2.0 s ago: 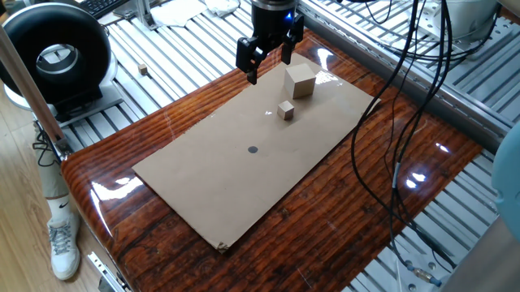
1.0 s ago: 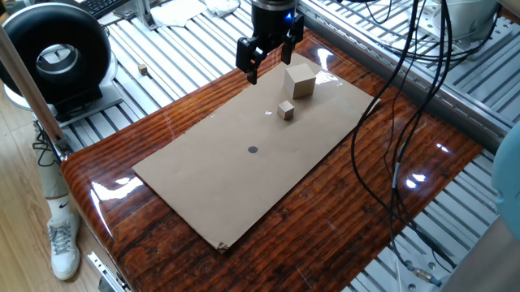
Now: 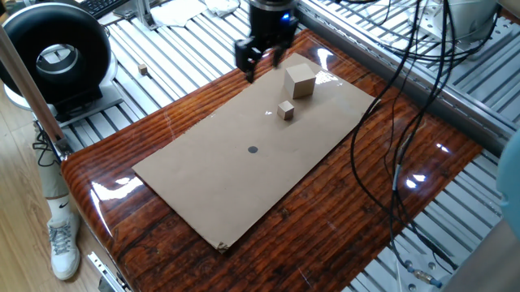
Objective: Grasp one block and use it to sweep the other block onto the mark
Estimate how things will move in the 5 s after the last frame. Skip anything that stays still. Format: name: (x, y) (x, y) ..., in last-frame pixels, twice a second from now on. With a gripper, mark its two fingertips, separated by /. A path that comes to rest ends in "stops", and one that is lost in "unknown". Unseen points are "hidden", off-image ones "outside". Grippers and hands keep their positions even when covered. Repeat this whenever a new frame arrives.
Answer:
gripper: (244, 72)/(244, 72) (247, 68)/(247, 68) (253, 67)/(253, 67) (256, 68)/(257, 68) (268, 75)/(268, 74) (279, 68)/(285, 65) (281, 63)/(295, 55) (279, 61)/(288, 57) (278, 61)/(297, 50) (289, 64)/(308, 50) (296, 66)/(314, 51)

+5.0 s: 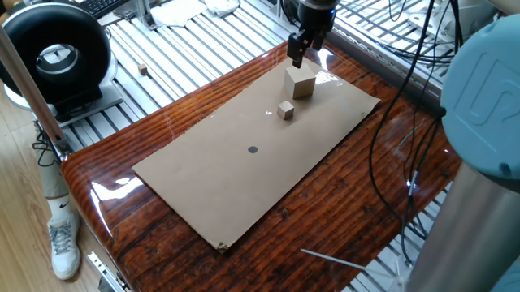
gripper: (296, 66)/(314, 52) (296, 65)/(314, 51) (294, 65)/(313, 51) (290, 69)/(311, 56) (288, 73)/(310, 62) (287, 78)/(310, 66) (287, 82)/(309, 71) (289, 83)/(306, 73) (289, 83)/(306, 73) (287, 85)/(304, 75) (285, 88)/(301, 78)

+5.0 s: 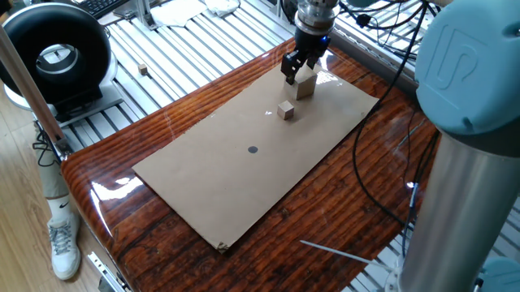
large wooden block: (301, 82) (297, 86) (297, 86) (288, 95) (282, 100) (276, 105) (269, 111) (263, 117) (260, 120) stops
small wooden block: (285, 110) (285, 110) (285, 110) (283, 113) (277, 118) (272, 124) (266, 131) (261, 137) stops
gripper: (289, 83)/(305, 74) (287, 85)/(303, 76) (285, 89)/(301, 79) (283, 90)/(300, 80) (279, 93)/(297, 83) (274, 98)/(292, 88) (269, 102)/(288, 93) (264, 107)/(283, 98) (256, 114)/(276, 104) (248, 119)/(269, 109) (248, 121)/(268, 110)

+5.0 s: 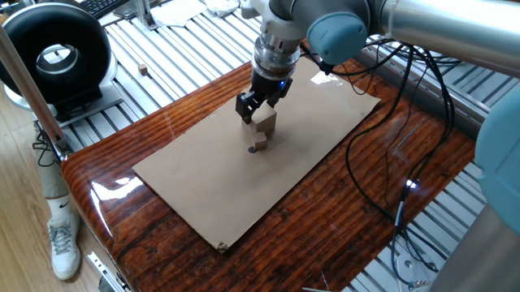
large wooden block: (258, 121) (258, 121) (272, 118) (272, 119) (272, 119) (273, 119) (276, 119) (276, 122) (276, 126) (276, 126) (271, 126)
gripper: (257, 119)/(276, 108) (264, 123)/(281, 112) (269, 125)/(284, 115) (269, 126)/(284, 116) (269, 128)/(285, 118) (270, 126)/(284, 117) (273, 124)/(285, 116) (275, 127)/(288, 119) (274, 131)/(287, 124) (271, 131)/(285, 124) (268, 131)/(281, 124)

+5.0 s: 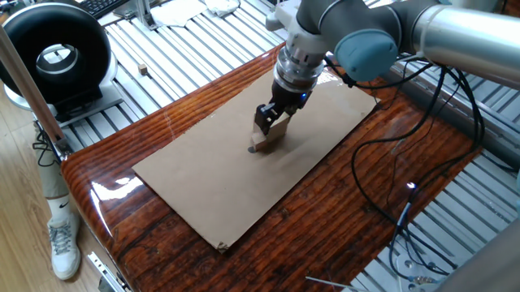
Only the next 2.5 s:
gripper: (266, 132)/(280, 125) (261, 132)/(276, 125) (258, 132)/(273, 124) (263, 126)/(283, 113) (261, 119)/(286, 101) (285, 95)/(285, 95)

